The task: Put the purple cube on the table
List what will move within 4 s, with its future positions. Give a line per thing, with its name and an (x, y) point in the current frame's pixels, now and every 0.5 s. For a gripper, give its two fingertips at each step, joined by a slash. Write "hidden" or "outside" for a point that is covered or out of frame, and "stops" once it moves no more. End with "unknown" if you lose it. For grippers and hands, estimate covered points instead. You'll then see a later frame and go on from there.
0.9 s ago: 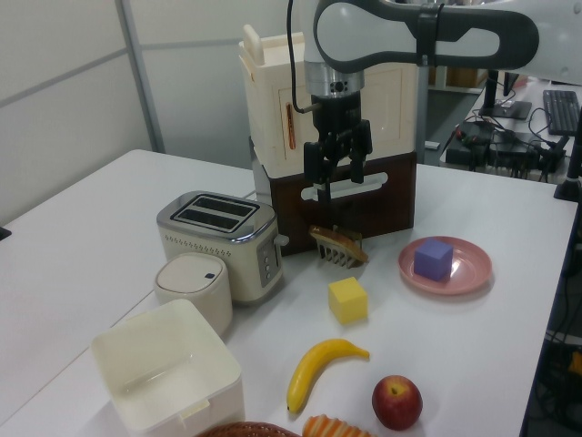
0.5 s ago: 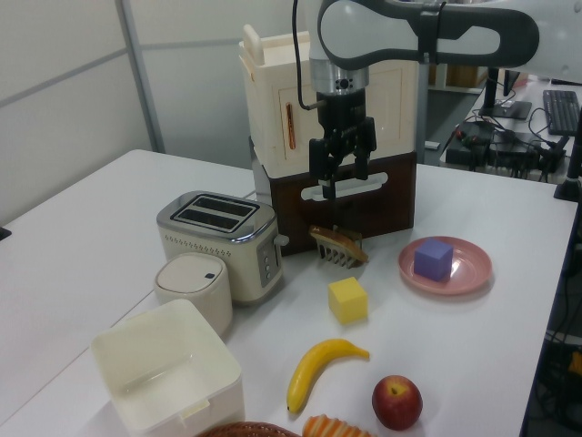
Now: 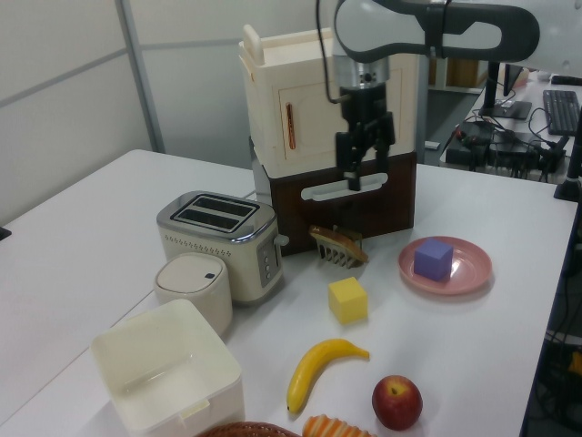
purple cube: (433, 259) (433, 259) (433, 259) (433, 259) (433, 256) (416, 254) (382, 291) (370, 298) (370, 298)
yellow cube: (347, 300) (347, 300) (347, 300) (347, 300) (347, 300) (347, 300) (345, 300) (331, 296) (331, 296)
gripper: (381, 173)/(355, 190) (419, 179)/(397, 195) (428, 214)/(408, 234) (443, 232)/(427, 255) (446, 245)/(433, 266) (426, 239)/(416, 255) (389, 281)/(380, 300) (357, 271)/(336, 300) (348, 211)/(322, 238)

